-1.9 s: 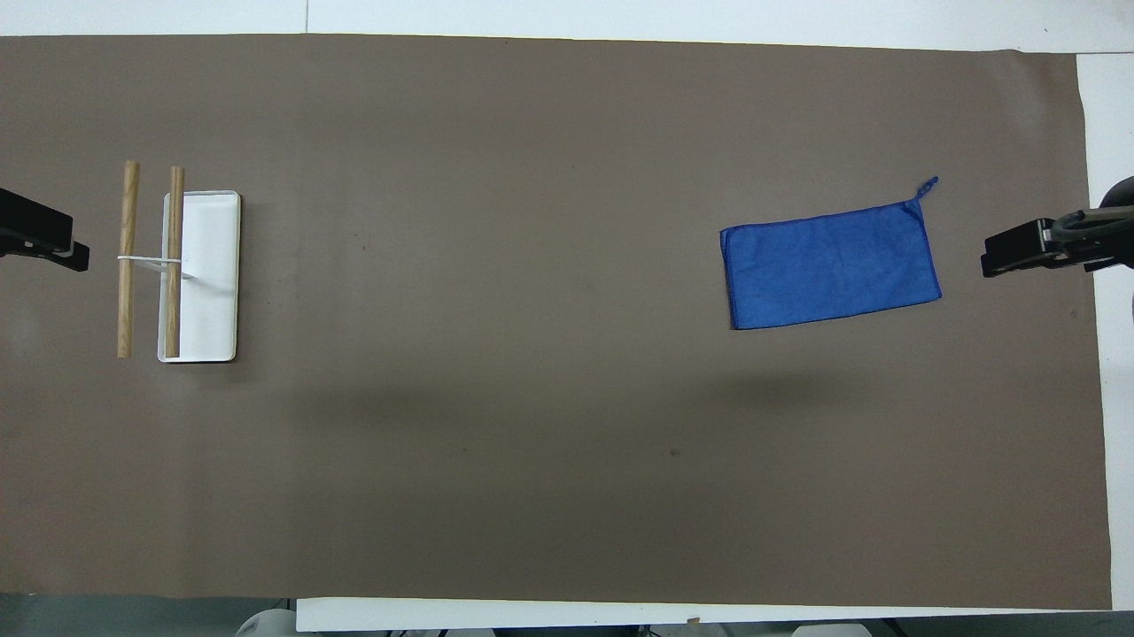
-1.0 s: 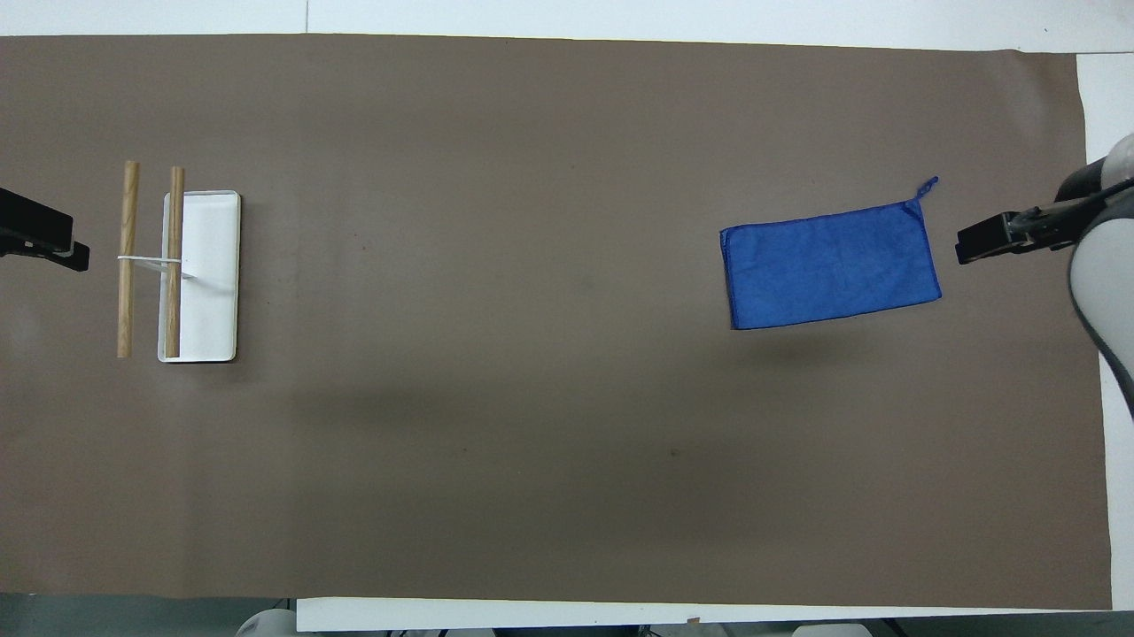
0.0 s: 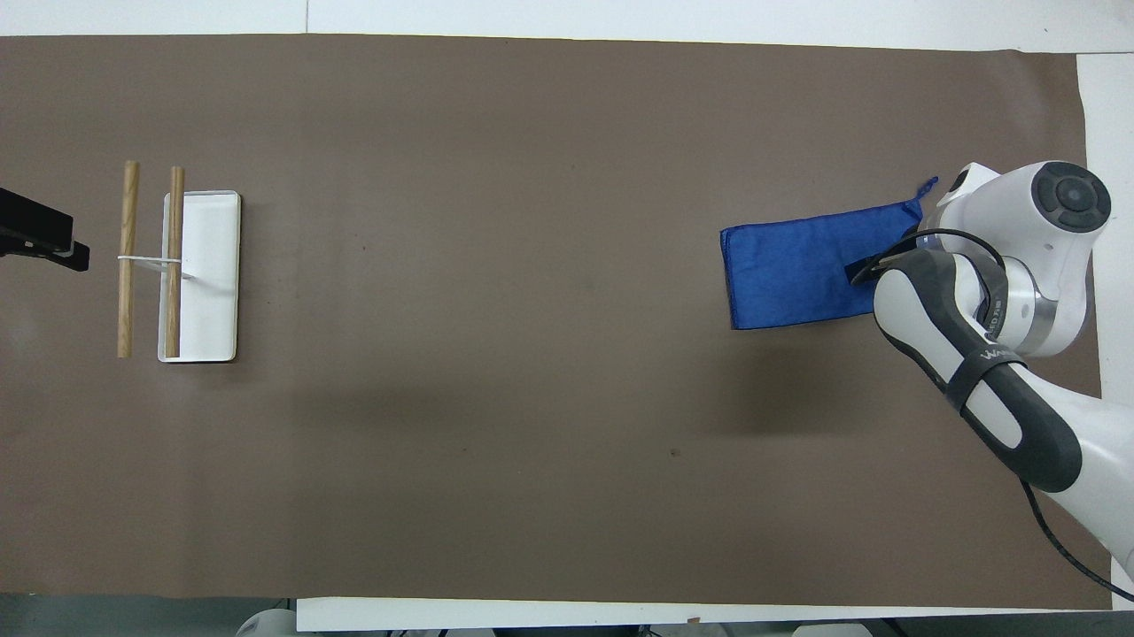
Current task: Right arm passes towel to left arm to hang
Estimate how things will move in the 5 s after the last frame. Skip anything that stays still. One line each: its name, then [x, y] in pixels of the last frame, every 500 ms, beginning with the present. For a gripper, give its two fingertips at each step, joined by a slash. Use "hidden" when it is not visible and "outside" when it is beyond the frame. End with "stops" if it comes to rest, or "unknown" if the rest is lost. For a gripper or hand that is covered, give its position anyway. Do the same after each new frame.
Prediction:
blue towel: [831, 265] [837, 268] [815, 281] [710, 307] [536, 274] [410, 269] [397, 276] [398, 279] [400, 281] [399, 279] [384, 277]
robot's left gripper: [75, 258]/outside [75, 258]/outside [75, 258]/outside [75, 258]/outside [75, 258]/outside [75, 270]/outside [188, 202]/[157, 287] [301, 228]/[301, 311] [374, 257]/[375, 325] [375, 283]/[375, 286] [367, 280]/[367, 282]
robot's right gripper: [905, 262]/[851, 276] [882, 266]/[873, 268] [860, 282]/[856, 282] [707, 289]/[704, 287] [548, 247]/[546, 243] [425, 249]/[424, 245] [418, 256]/[416, 252] stops

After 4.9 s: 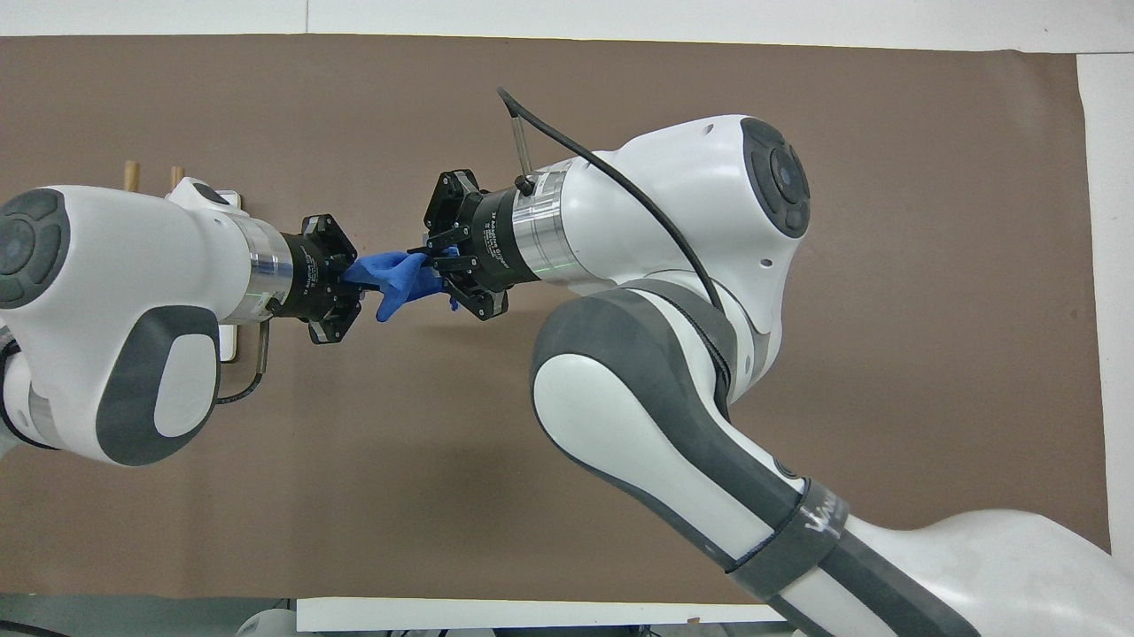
blue towel: [395, 278] [348, 275] [291, 261] [216, 237] [167, 217] [130, 209] [130, 224] [152, 243] [167, 252] stops
robot's left gripper: [367, 280]/[367, 282] [358, 276]/[359, 278] [261, 233]/[261, 236] [170, 218]/[169, 220] [101, 175]/[100, 177] [37, 161]/[35, 163] [28, 177]/[27, 178] [64, 225]/[61, 228] [62, 214]/[24, 252] [11, 212]/outside [12, 259]/outside
robot's right gripper: [417, 260]/[415, 256] [428, 270]/[418, 237] [591, 283]/[525, 238] [860, 215]/[774, 217] [1057, 227]/[966, 233] [1042, 245]/[953, 252] [1060, 265]/[971, 269] stops

